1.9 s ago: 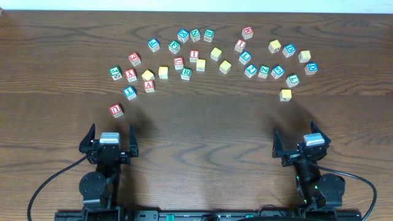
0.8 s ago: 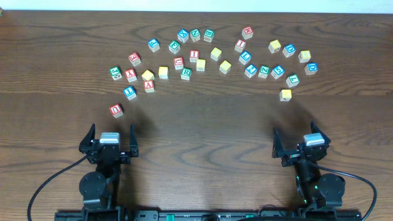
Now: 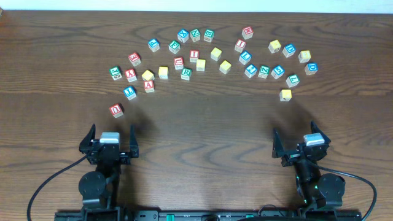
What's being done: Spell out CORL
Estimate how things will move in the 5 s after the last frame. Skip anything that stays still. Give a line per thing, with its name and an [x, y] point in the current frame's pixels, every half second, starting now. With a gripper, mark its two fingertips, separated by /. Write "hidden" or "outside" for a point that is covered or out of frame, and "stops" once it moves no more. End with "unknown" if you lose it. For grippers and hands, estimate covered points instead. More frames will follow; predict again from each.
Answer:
robot's left gripper: [95, 125]/[130, 126] [86, 95]/[124, 99] [90, 58]/[127, 65] [104, 49]/[139, 58] [126, 38]/[159, 50] [147, 52]/[174, 61] [151, 59]/[168, 60] [158, 64]/[171, 64] [157, 68]/[167, 68] [162, 70]/[168, 69] [162, 71]/[168, 71]
robot's right gripper: [275, 129]/[308, 121] [275, 128]/[308, 121] [277, 126]/[311, 119] [283, 93]/[318, 87] [269, 54]/[299, 47] [262, 52]/[289, 46] [262, 55]/[288, 50] [258, 56]/[285, 51] stops

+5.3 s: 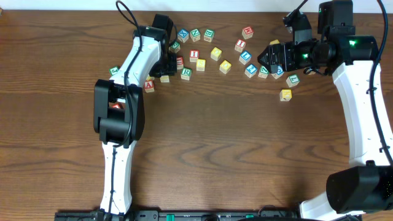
yellow C letter block: [165, 77] [165, 76] [165, 76] [170, 78] [182, 84] hidden hidden hidden hidden hidden hidden
robot's left gripper: [159, 74]/[169, 74] [158, 80]/[169, 80] [161, 77]/[168, 77] [159, 70]/[166, 70] [178, 83]/[185, 83] [190, 102]/[197, 102] [191, 104]/[198, 105] [190, 104]/[199, 104] [190, 104]/[199, 104] [190, 104]/[199, 104] [185, 100]/[200, 102]

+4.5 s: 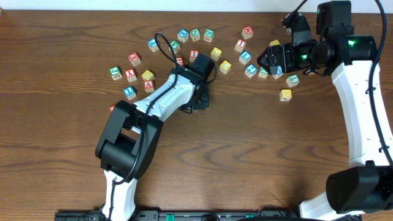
robot's left gripper: [190, 104]/[199, 104] [185, 100]/[200, 102] [140, 58]/[159, 57] [115, 62]/[134, 58] [115, 64]/[135, 60] stops
robot's right gripper: [258, 59]/[285, 54] [258, 55]/[285, 48] [256, 50]/[285, 48] [239, 25]/[268, 26] [234, 30]/[259, 33] [215, 41]/[232, 45] [220, 52]/[234, 56] [220, 60]/[234, 64] [222, 63]/[232, 67] [223, 66]/[233, 67] [222, 69]/[231, 68]

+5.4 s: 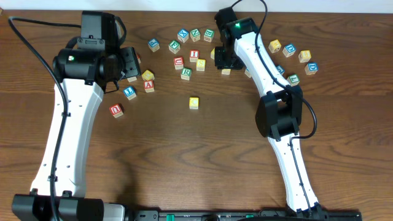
yellow O letter block: [226, 69] [227, 70] [229, 72] [228, 78] [213, 99] [209, 100] [208, 101] stops
robot's right gripper: [222, 67]/[232, 67] [224, 71]/[232, 71] [226, 72]/[232, 72] [224, 78]/[231, 78] [209, 106]/[215, 104] [205, 103]/[213, 102] [205, 107]/[214, 106] [206, 109]/[214, 107] [218, 80]/[218, 80] [214, 97]/[214, 97] [211, 101]/[211, 101]

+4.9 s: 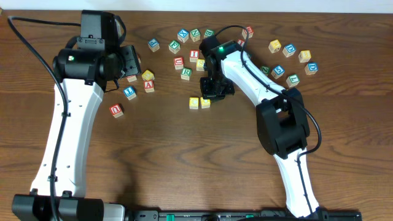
robot's left gripper: [115, 64]/[135, 60] [115, 64]/[135, 60] [115, 64]/[135, 60] [117, 64]/[133, 61] [120, 61]/[130, 59] [85, 61]/[98, 56] [84, 65]/[96, 60] stops
robot's right gripper: [212, 101]/[212, 101] [212, 104]/[212, 104] [209, 105]/[209, 105] [211, 100]/[211, 100] [203, 65]/[213, 64] [176, 58]/[189, 58] [181, 65]/[194, 65] [180, 71]/[193, 71] [183, 73]/[190, 73] [187, 71]/[192, 70] [214, 60]/[223, 60]

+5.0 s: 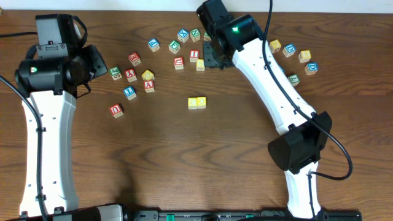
green R letter block: hidden [197, 72] [195, 72] hidden hidden hidden hidden hidden hidden [205, 77] [204, 79]
robot's right gripper: [214, 60]/[223, 60] [218, 84]/[227, 83] [210, 77]/[217, 77] [198, 70]/[198, 70] [195, 70]/[195, 70] [194, 72]/[194, 72] [195, 71]/[195, 71] [201, 73]/[201, 73] [217, 71]/[217, 71] [213, 68]/[213, 68] [207, 73]/[207, 73]

